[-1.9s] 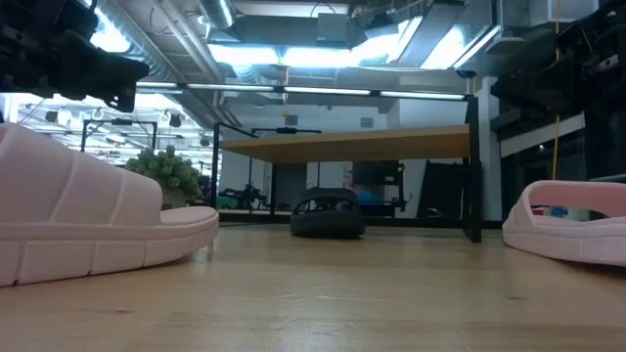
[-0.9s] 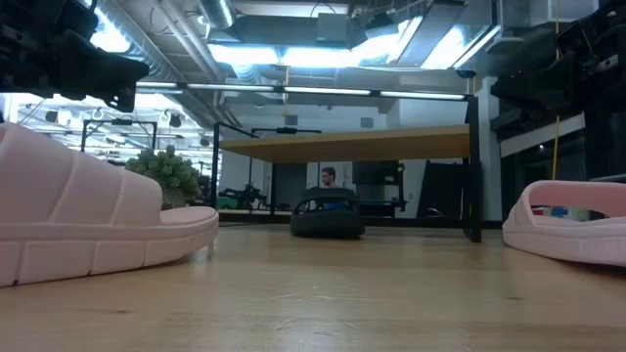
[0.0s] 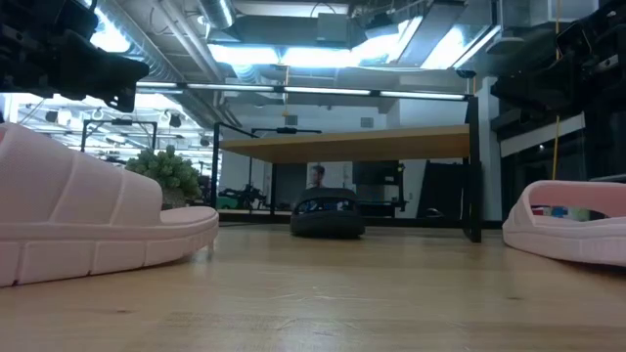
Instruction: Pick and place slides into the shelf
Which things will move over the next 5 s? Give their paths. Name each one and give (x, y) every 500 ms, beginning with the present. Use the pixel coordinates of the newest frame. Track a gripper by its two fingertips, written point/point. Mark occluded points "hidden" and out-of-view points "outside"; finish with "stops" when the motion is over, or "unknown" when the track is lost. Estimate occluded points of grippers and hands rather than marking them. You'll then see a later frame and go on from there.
robot's left gripper: (145, 73)/(145, 73) (145, 73)/(145, 73) (145, 72)/(145, 72) (145, 73)/(145, 72) (145, 73)/(145, 73) (145, 72)/(145, 72) (146, 70)/(146, 70) (155, 57)/(155, 57) (181, 26)/(181, 26) (204, 36)/(204, 36) (205, 37)/(205, 37)
robot's right gripper: (495, 89)/(491, 93) (495, 89)/(491, 93) (495, 89)/(491, 93) (495, 89)/(491, 93) (495, 89)/(491, 93) (495, 89)/(491, 93) (497, 89)/(493, 92) (495, 87)/(494, 87) (495, 52)/(495, 52) (482, 66)/(482, 66) (483, 72)/(483, 72)

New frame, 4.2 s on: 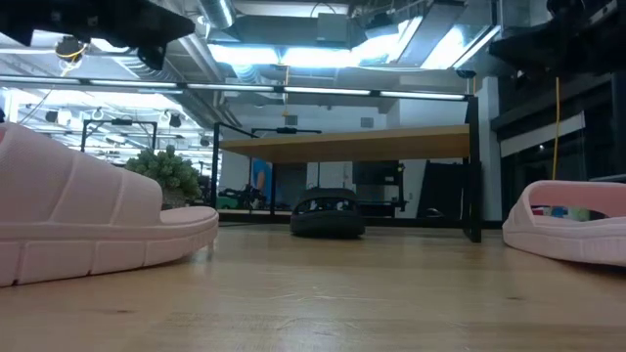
robot's left gripper: (194, 28)/(194, 28) (205, 37)/(205, 37) (205, 37)/(205, 37) (205, 37)/(205, 37) (205, 37)/(205, 37) (208, 39)/(208, 39) (210, 32)/(210, 32) stops
robot's right gripper: (490, 50)/(490, 50) (480, 74)/(480, 74) (484, 73)/(483, 73) (485, 76)/(484, 76) (485, 76)/(484, 76) (496, 49)/(496, 49) (535, 85)/(535, 85) (570, 92)/(570, 92) (614, 140)/(613, 140) (599, 156)/(593, 155) (592, 192)/(574, 181)

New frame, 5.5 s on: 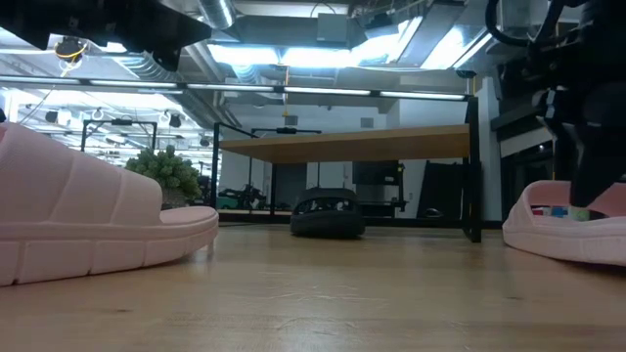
pink slide sandal: (585, 223) (584, 220) (579, 188) (514, 123) (450, 58) (409, 26) (409, 44) (414, 72) (424, 98) (428, 103) (431, 107)
robot's right gripper: (577, 211)/(564, 197) (577, 207)/(573, 202) (573, 178)/(572, 177) (485, 60)/(485, 61) outside (413, 13)/(414, 13) (416, 45)/(417, 44) (422, 72)/(422, 71) (433, 95)/(434, 94) (434, 101)/(434, 100) (431, 102)/(431, 101)

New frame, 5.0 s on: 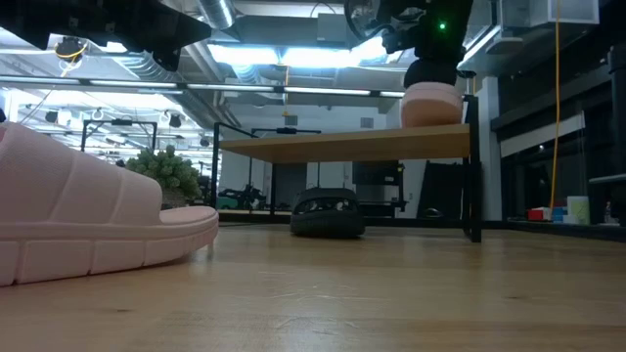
robot's left gripper: (210, 32)/(210, 32) (210, 32)/(210, 32) (210, 32)/(210, 32) (210, 32)/(210, 32) (210, 32)/(210, 32) (210, 33)/(210, 33) (202, 20)/(202, 20) outside outside outside (14, 28)/(8, 25)
robot's right gripper: (431, 102)/(431, 101) (434, 107)/(434, 106) (434, 113)/(434, 112) (434, 116)/(436, 112) (430, 116)/(434, 107) (407, 59)/(410, 58) (407, 24)/(407, 24) (356, 75)/(356, 75) (355, 89)/(355, 89) (361, 30)/(361, 31) (374, 15)/(373, 17)

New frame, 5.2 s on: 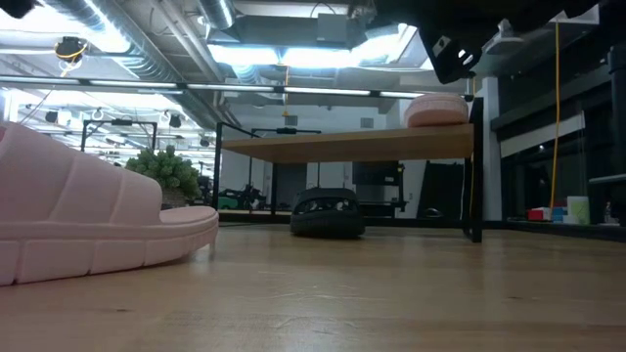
pink slide sandal: (83, 210) (83, 210) (85, 210) (88, 205) (89, 192) (115, 128) (200, 37) (288, 34) (318, 57) (335, 81) (356, 106)
robot's left gripper: (21, 18)/outside (34, 79)/outside (57, 138)/outside (63, 161)/(10, 171) (49, 162)/(46, 162) (86, 66)/(86, 66) outside (310, 1)/(310, 1) (334, 42)/(334, 42) (341, 63)/(341, 63) (361, 91)/(361, 91)
robot's right gripper: (374, 16)/(373, 18) (377, 27)/(376, 29) (377, 27)/(376, 29) (377, 29)/(377, 31) (378, 30)/(377, 32) outside outside outside outside outside outside

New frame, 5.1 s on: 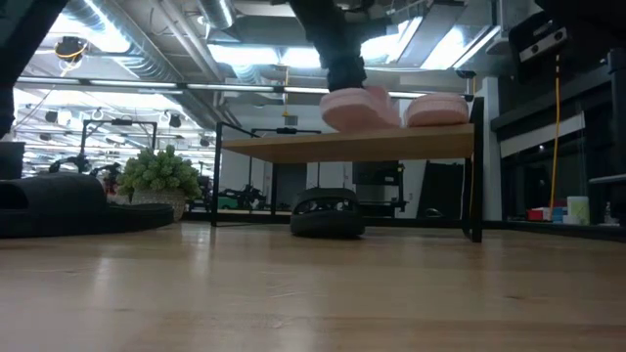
pink slide sandal: (360, 111) (364, 110) (365, 110) (364, 100) (362, 88) (364, 104) (363, 118) (370, 117) (377, 116) stops
robot's left gripper: (361, 91)/(361, 91) (365, 91)/(365, 91) (364, 92)/(364, 92) (364, 92)/(364, 92) (359, 72)/(359, 72) (363, 103)/(363, 103) (371, 111)/(371, 111) (380, 108)/(380, 108) (381, 107)/(382, 108) (389, 103)/(392, 106) (388, 101)/(392, 106)
robot's right gripper: outside outside outside outside/(518, 0) (513, 3)/(512, 4) (513, 2)/(511, 3) (513, 6)/(512, 6) (513, 9)/(512, 10) (513, 9)/(512, 10) (513, 14)/(512, 15) (514, 15)/(512, 15)

